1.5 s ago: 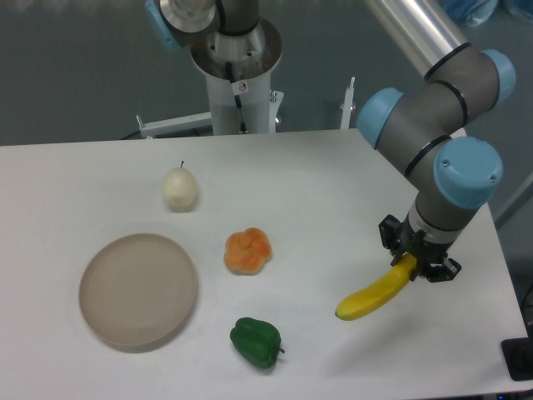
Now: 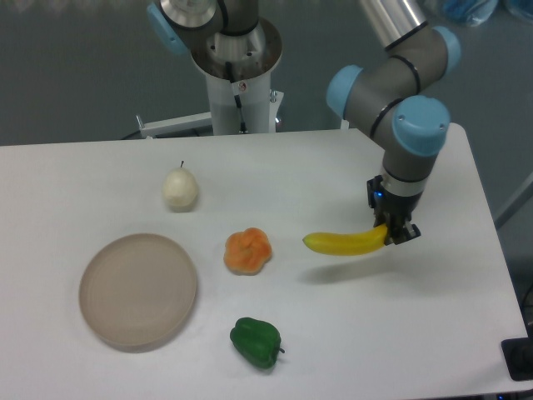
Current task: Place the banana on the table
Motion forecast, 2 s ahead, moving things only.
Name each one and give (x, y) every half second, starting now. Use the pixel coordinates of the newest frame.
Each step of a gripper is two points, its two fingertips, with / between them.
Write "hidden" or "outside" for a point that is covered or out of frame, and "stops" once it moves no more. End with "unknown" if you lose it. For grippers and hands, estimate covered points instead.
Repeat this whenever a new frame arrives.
yellow banana: (346, 242) (338, 275) (334, 293) (332, 298) (331, 303)
black robot gripper: (381, 227)/(388, 242) (371, 256)/(381, 272) (368, 269)/(382, 289) (368, 264)/(394, 292) (369, 259)/(405, 296)

